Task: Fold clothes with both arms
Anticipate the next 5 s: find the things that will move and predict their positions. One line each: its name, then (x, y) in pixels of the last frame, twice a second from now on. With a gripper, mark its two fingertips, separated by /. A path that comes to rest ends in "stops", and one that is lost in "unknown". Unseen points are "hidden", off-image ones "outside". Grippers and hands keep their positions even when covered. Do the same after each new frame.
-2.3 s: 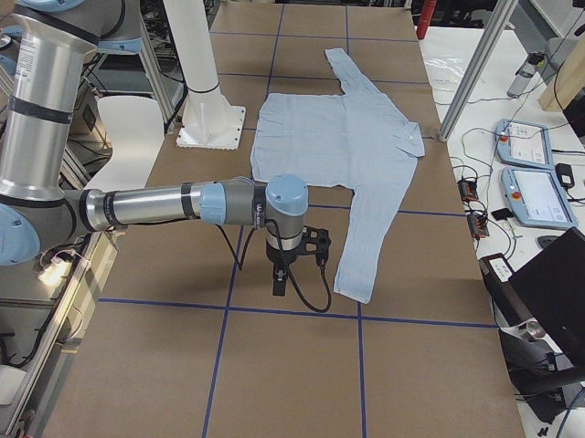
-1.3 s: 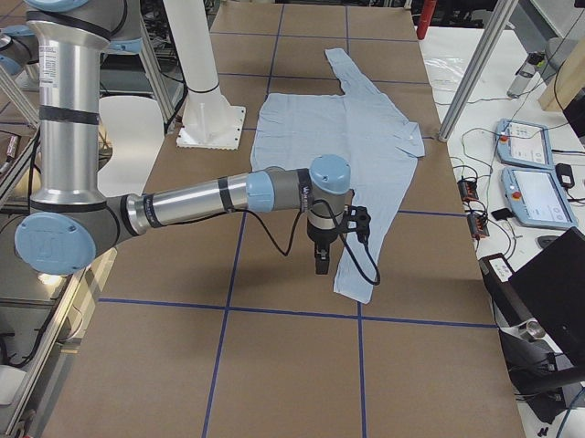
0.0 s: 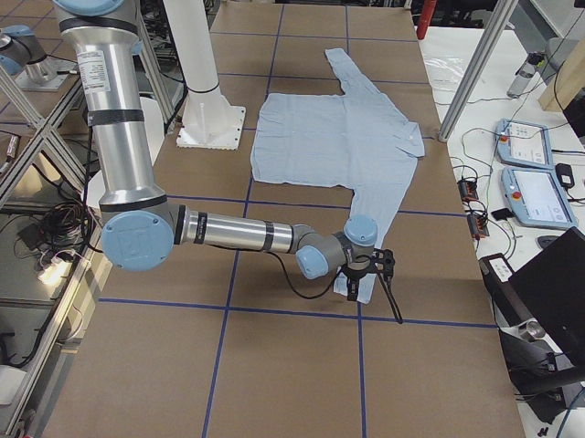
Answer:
light blue shirt: (348, 151) (348, 151) (348, 151) (348, 151) (348, 149) (347, 147) (347, 145) (345, 142) (342, 139) stops
robot's right gripper: (352, 274)/(351, 297) (349, 278)/(348, 298) (346, 282)/(345, 299) (345, 283)/(344, 298) (346, 289)/(346, 289) (361, 256)/(361, 256) (381, 200)/(381, 200) (380, 148)/(380, 148) (373, 117)/(373, 117) (359, 106)/(359, 106) (350, 104)/(351, 105)

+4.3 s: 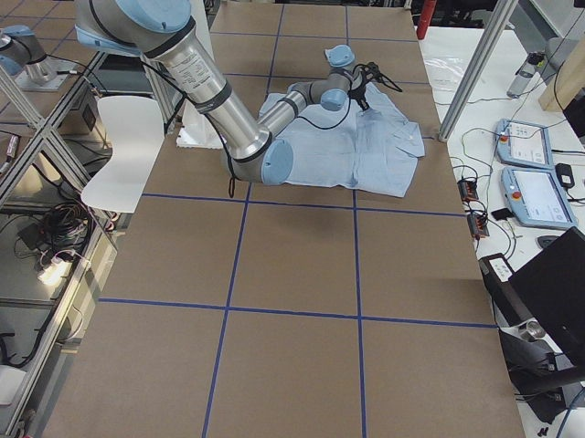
robot's left gripper: outside outside outside outside outside outside/(338, 1) (342, 7)/(338, 14) (341, 19)/(338, 26) (341, 24)/(338, 31) (341, 26)/(339, 33) (341, 36)/(341, 42)
robot's right gripper: (366, 110)/(366, 111) (353, 105)/(353, 105) (348, 97)/(352, 104) (350, 96)/(354, 110) (367, 109)/(370, 124) (376, 138)/(383, 155) (366, 166)/(375, 185) (349, 198)/(358, 221) (332, 218)/(339, 244) (325, 219)/(331, 245) (325, 220)/(331, 246)

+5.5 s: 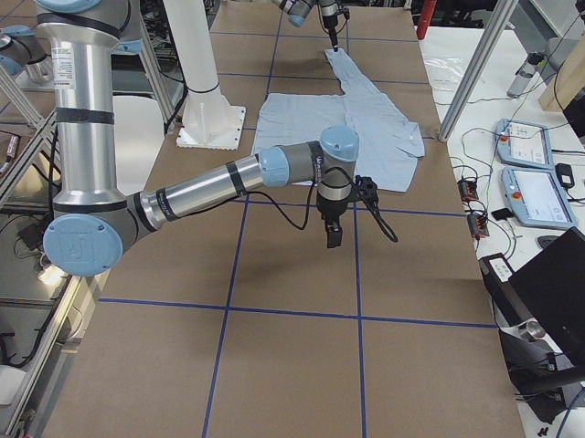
robot's left gripper: (334, 48)/(336, 53) (330, 50)/(331, 55) (328, 51)/(329, 56) (327, 52)/(327, 53) (332, 50)/(332, 50) (349, 58)/(349, 59) (361, 79)/(361, 79) (365, 93)/(366, 93) (353, 112)/(353, 112) (334, 131)/(335, 131) (329, 134)/(331, 137)

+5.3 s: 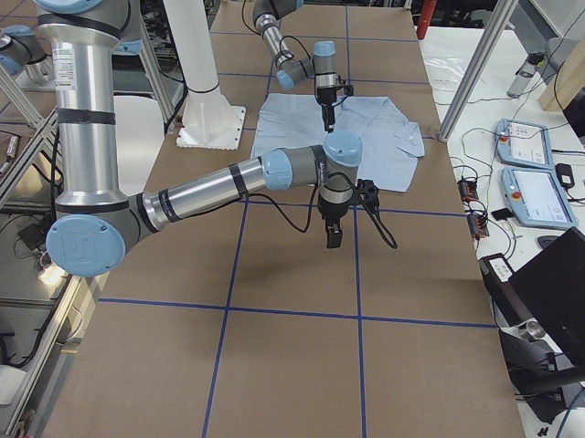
robot's left gripper: (326, 132)/(329, 136) (320, 122)/(321, 128) (309, 95)/(307, 102) (299, 80)/(297, 86) (284, 85)/(283, 91) (274, 91)/(274, 98) (273, 95)/(273, 99) stops
robot's right gripper: (326, 218)/(330, 245) (326, 200)/(329, 225) (316, 177)/(318, 200) (295, 167)/(293, 187) (277, 166)/(274, 185) (268, 167)/(265, 186) stops

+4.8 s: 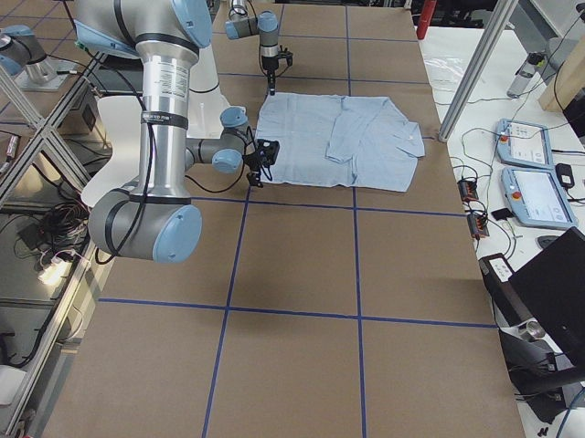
light blue shirt: (338, 141) (338, 141) (338, 141) (338, 141) (333, 140) (316, 134) (314, 133) (323, 136) (332, 139) (335, 141) (335, 143)
robot's left gripper: (273, 96)/(273, 96) (272, 96)/(272, 96) (272, 96)/(272, 96) (272, 96)/(272, 96) (270, 92)/(270, 92) (251, 70)/(251, 70) (257, 60)/(257, 60) (301, 60)/(301, 60) (331, 66)/(331, 66) (344, 87)/(344, 87) (349, 93)/(349, 93)
robot's right gripper: (267, 169)/(261, 187) (266, 170)/(262, 186) (263, 174)/(259, 186) (261, 180)/(261, 181) (255, 171)/(255, 171) (232, 142)/(232, 142) (244, 130)/(244, 130) (295, 129)/(295, 129) (330, 141)/(330, 141) (348, 159)/(348, 159) (356, 171)/(356, 171)

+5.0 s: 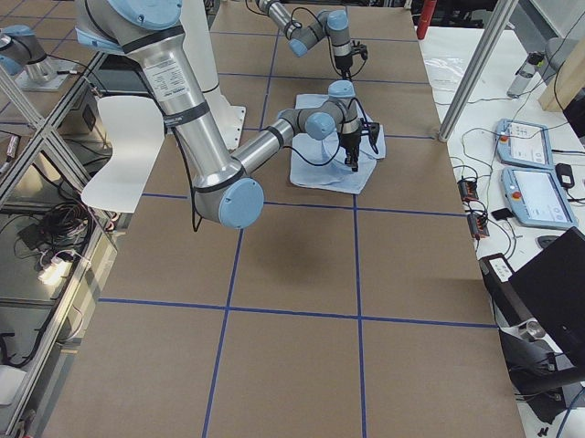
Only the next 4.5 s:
robot's left gripper: (349, 93)/(349, 93) (353, 90)/(353, 90) (352, 90)/(352, 90) (349, 86)/(350, 90) (333, 72)/(331, 79) (323, 72)/(320, 78) (309, 82)/(308, 90) (304, 89)/(303, 97) (302, 93)/(301, 101) (299, 98)/(298, 103)
robot's right gripper: (356, 171)/(356, 171) (360, 173)/(360, 173) (358, 177)/(358, 177) (358, 175)/(356, 181) (355, 162)/(353, 179) (359, 162)/(362, 180) (361, 171)/(367, 190) stops

